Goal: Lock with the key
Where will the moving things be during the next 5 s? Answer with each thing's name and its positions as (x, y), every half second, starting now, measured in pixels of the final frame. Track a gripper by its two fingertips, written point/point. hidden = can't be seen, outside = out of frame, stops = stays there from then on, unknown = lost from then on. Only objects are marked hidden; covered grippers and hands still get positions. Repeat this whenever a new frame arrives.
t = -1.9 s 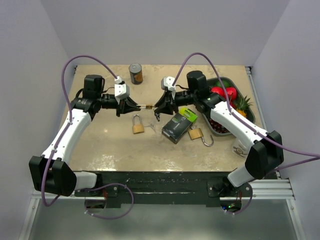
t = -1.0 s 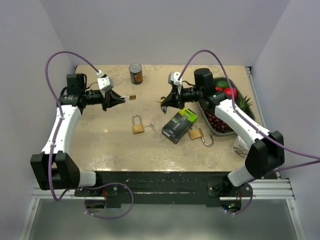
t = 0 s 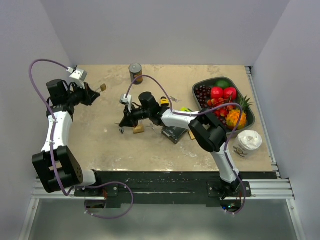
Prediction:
small brass padlock: (101, 89) (102, 91) (102, 93) (112, 109) (122, 120) (124, 120) (124, 109) (118, 94) (115, 97) (114, 99) (113, 107)
key with dark keychain charm: (121, 128) (122, 128) (127, 127) stops
robot's left gripper: (98, 94)/(99, 94) (99, 97)/(100, 97) (100, 97)/(100, 98) (108, 112)/(108, 112) (118, 123)/(118, 123) (120, 122)/(120, 122) (105, 101)/(116, 105) (109, 102)/(116, 96) (111, 97)/(116, 94) (113, 97)/(115, 95) (111, 106)/(114, 104)
robot's right gripper: (120, 125)/(120, 125) (121, 125)/(121, 125) (123, 123)/(125, 118) (124, 117)/(127, 106) (128, 125)/(127, 112) (128, 122)/(127, 121) (129, 112)/(129, 111) (121, 100)/(121, 99) (118, 102)/(119, 101) (117, 104)/(118, 103) (117, 113)/(126, 102)

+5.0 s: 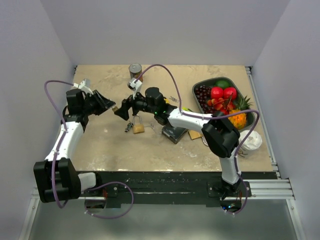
small brass padlock: (113, 106) (113, 122) (119, 126) stops
large brass padlock: (200, 136) (200, 136) (200, 136) (200, 136) (200, 136) (200, 136) (200, 136) (200, 136) (200, 136) (200, 138) (196, 125)
robot's left gripper: (111, 105)/(114, 103) (111, 121)/(115, 120) (118, 124)/(122, 124) (115, 124)/(125, 123) (110, 120)/(126, 117) (108, 107)/(123, 104) (107, 106)/(123, 102) (106, 104)/(122, 99) (105, 103)/(120, 98) (105, 102)/(120, 97) (110, 97)/(124, 94)
robot's right gripper: (115, 112)/(125, 102) (145, 103)/(155, 93) (163, 106)/(175, 95) (182, 110)/(195, 100) (192, 126)/(206, 116) (191, 124)/(207, 119) (193, 137)/(209, 136) (188, 136)/(204, 134) (189, 136)/(204, 133) (192, 136)/(202, 135) (190, 129)/(201, 127)

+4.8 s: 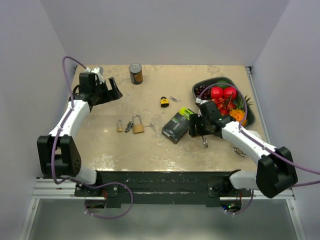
large brass padlock: (200, 135) (191, 114) (180, 97) (171, 90) (165, 89) (168, 94) (165, 101) (165, 113) (169, 119) stops
small silver key: hidden hidden (171, 77) (168, 77) (163, 76) (171, 84) (174, 96) (177, 110) (181, 119) hidden hidden
robot's left gripper: (107, 99)/(121, 95) (114, 91)/(127, 90) (139, 95)/(152, 102) (160, 99)/(175, 109) (161, 96)/(171, 102) (167, 97)/(168, 98) (157, 104)/(158, 105) (158, 115)/(158, 116) (160, 119)/(160, 120) (162, 118)/(162, 119) (162, 113)/(162, 120)
robot's right gripper: (191, 133)/(202, 132) (184, 113)/(195, 113) (173, 87)/(183, 91) (166, 78)/(175, 84) (161, 79)/(170, 86) (162, 80)/(171, 87) (180, 65)/(194, 68) (180, 108)/(188, 92) (178, 126)/(179, 107) (172, 127)/(171, 119) (171, 124)/(171, 121)

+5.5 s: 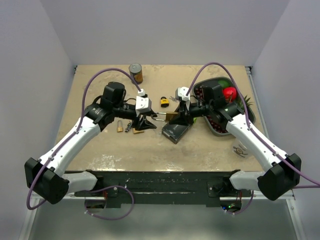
large brass padlock: (166, 117) (165, 118) (164, 119) (163, 119) (162, 119) (155, 118) (152, 118) (152, 118) (148, 117) (131, 107) (98, 91)
small silver key: hidden hidden hidden hidden hidden (165, 119) (164, 119) (164, 119) (168, 117) (164, 112) (134, 114)
robot's left gripper: (157, 116)/(157, 126) (156, 120)/(156, 121) (156, 121)/(156, 123) (157, 121)/(157, 122) (157, 120)/(157, 122) (147, 118)/(147, 119) (144, 119)/(144, 121) (144, 118)/(144, 120) (144, 118)/(144, 119) (130, 113)/(130, 114) (91, 95)/(92, 95)
robot's right gripper: (169, 122)/(169, 119) (167, 124)/(167, 121) (164, 124)/(164, 121) (163, 125)/(163, 122) (161, 125)/(161, 122) (165, 119)/(165, 105) (165, 118)/(165, 113) (163, 119)/(163, 116) (164, 118)/(164, 118) (177, 111)/(177, 111) (135, 116)/(135, 115)

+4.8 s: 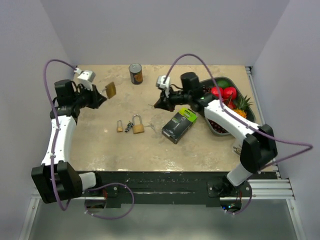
large brass padlock: (109, 91) (86, 91) (86, 93) (86, 94) (94, 98) (114, 116) (125, 122) (125, 121) (126, 110) (126, 92) (119, 94)
small silver key: (152, 106) (110, 125) (106, 127) stops
robot's left gripper: (105, 98)/(106, 98) (84, 98)/(86, 98) (85, 101)/(86, 100) (86, 101)/(87, 100) (90, 103)/(92, 103) (109, 120)/(110, 121) (118, 123)/(118, 125) (118, 123)/(118, 125) (108, 97)/(118, 107) (113, 91)/(123, 86) (119, 97)/(128, 89)
robot's right gripper: (154, 106)/(155, 106) (113, 124)/(113, 124) (108, 126)/(108, 126) (108, 128)/(109, 126) (105, 131)/(109, 120) (129, 114)/(129, 97) (128, 131)/(126, 118) (127, 128)/(127, 125) (129, 118)/(129, 115) (124, 101)/(126, 100) (119, 102)/(121, 100)

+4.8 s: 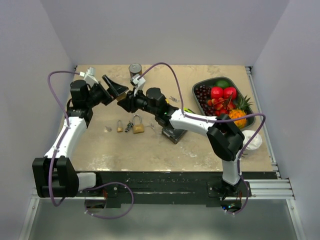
large brass padlock: (119, 94) (119, 94) (118, 95) (106, 97) (95, 115) (95, 127) stops
robot's left gripper: (118, 95)/(127, 88) (121, 97)/(129, 90) (121, 96)/(128, 91) (103, 97)/(113, 94) (92, 115)/(104, 116) (91, 127)/(103, 129) (87, 126)/(99, 127) (87, 126)/(99, 127) (87, 125)/(100, 127) (78, 102)/(95, 106) (98, 80)/(114, 88)
robot's right gripper: (119, 102)/(121, 100) (119, 99)/(121, 97) (117, 100)/(121, 98) (117, 107)/(129, 96) (132, 108)/(144, 97) (133, 109)/(145, 98) (134, 109)/(146, 98) (134, 109)/(146, 98) (135, 108)/(146, 98) (140, 103)/(152, 93) (176, 79)/(192, 72)

